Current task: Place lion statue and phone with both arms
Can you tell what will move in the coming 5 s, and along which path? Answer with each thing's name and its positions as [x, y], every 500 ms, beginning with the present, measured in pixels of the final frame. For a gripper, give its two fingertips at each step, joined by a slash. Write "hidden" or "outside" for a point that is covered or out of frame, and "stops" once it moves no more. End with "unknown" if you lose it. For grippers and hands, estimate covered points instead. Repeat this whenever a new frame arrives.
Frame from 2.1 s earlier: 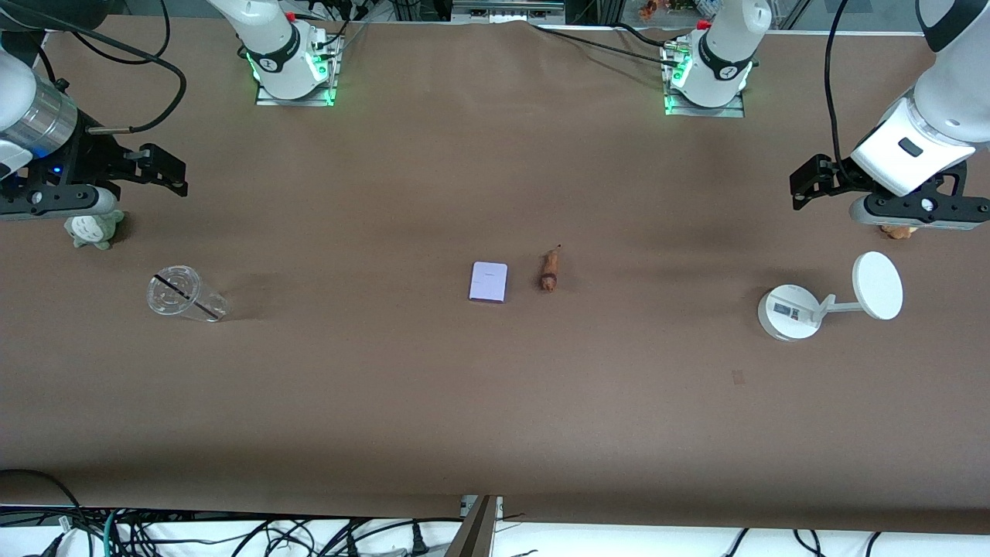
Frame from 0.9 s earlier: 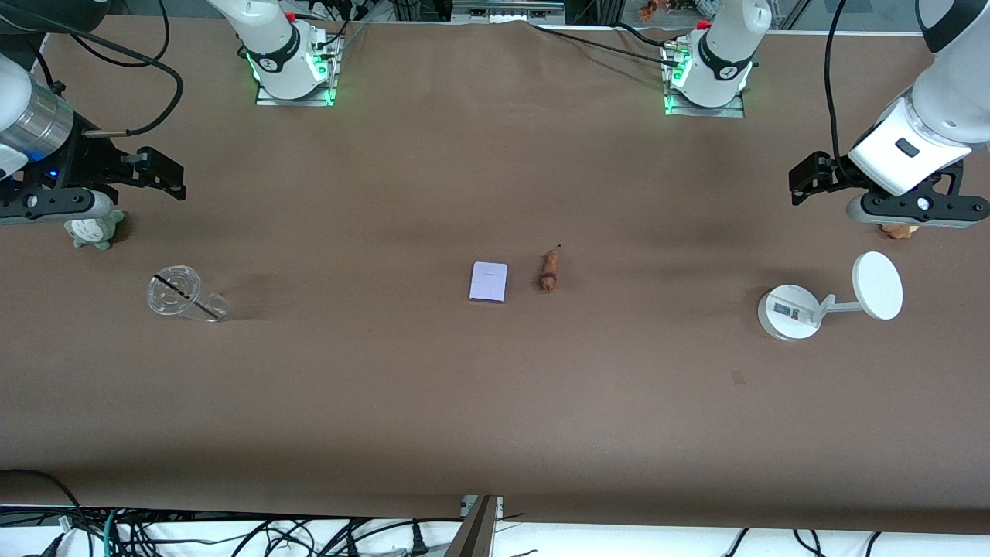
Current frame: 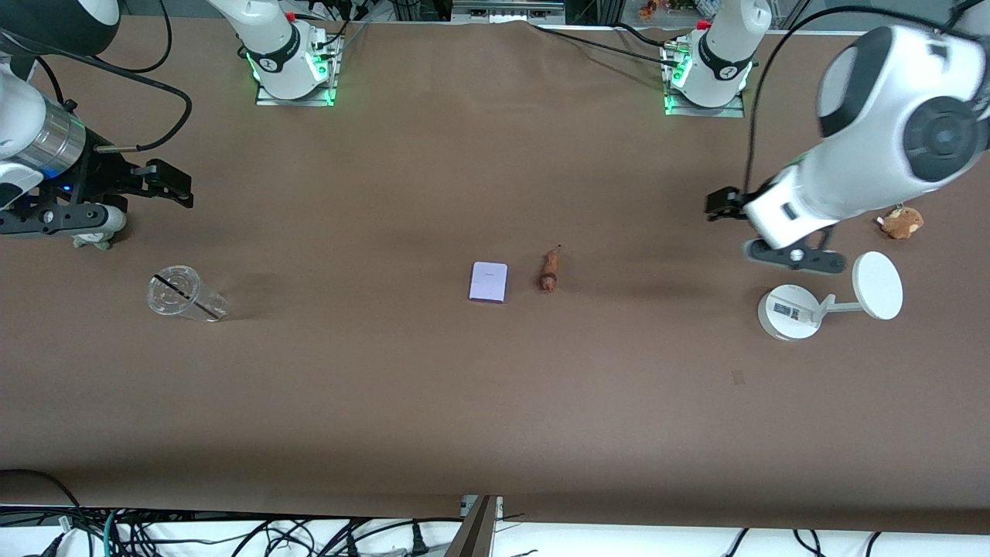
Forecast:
brown lion statue: [549, 271] [549, 271] [549, 271] [549, 271] [549, 271] [582, 270] [681, 263] [725, 289] [731, 302] stops
robot's left gripper: [711, 215]/[764, 225] [595, 245]/[643, 254] [544, 263]/[585, 274] [525, 265]/[563, 277] [530, 270]/[553, 278] [562, 269]/[578, 275] [675, 255]/[693, 260] [732, 291]/[750, 295] [726, 310]/[742, 313] [715, 307]/[732, 311] [713, 309]/[754, 317]
robot's right gripper: [129, 207]/[189, 202] [133, 206]/[192, 201] [134, 206]/[193, 201] [133, 206]/[193, 201] [138, 207]/[197, 201] [134, 207]/[193, 202] [134, 207]/[194, 202] [135, 207]/[194, 202] [174, 204]/[232, 198] [276, 215]/[330, 215] [370, 248]/[420, 254]

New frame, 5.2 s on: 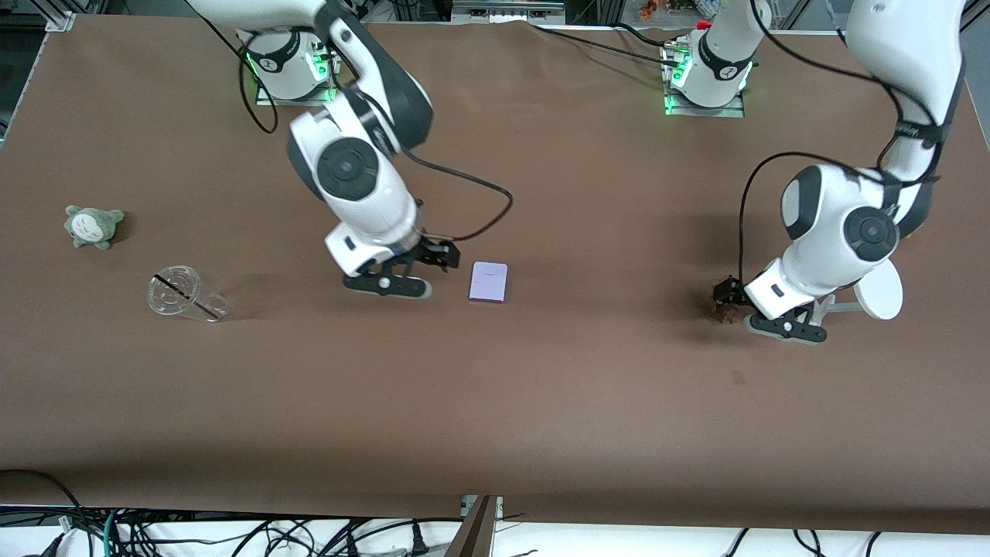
lavender folding phone: [489, 282] [489, 282] [489, 282] [489, 282] [489, 283] [482, 287] [442, 297] [365, 301] [303, 306] [281, 312] [275, 313]
robot's left gripper: [720, 303]/[764, 313] [758, 252]/[808, 263] [789, 229]/[846, 240] [819, 220]/[883, 230] [811, 201]/[874, 208] stops
robot's right gripper: [398, 262]/[446, 268] [434, 279]/[476, 285] [455, 280]/[495, 285] [463, 285]/[503, 288] [469, 287]/[507, 289] [468, 296]/[502, 299] [419, 298]/[456, 303] [340, 304]/[380, 307] [276, 316]/[315, 315] [257, 318]/[293, 315] [258, 320]/[293, 317]

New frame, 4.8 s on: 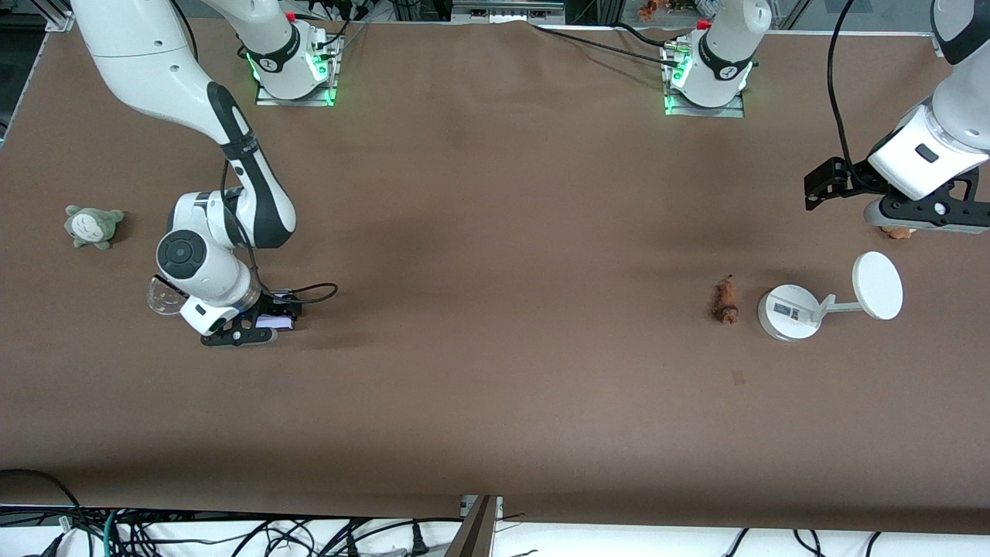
robot's right gripper: [257, 319]/[292, 316] [258, 322]/[293, 319] [248, 323]/[289, 320] [234, 314]/[277, 311] [174, 254]/[227, 250] [118, 201]/[179, 198] [111, 191]/[172, 190] [111, 182]/[169, 182] stops

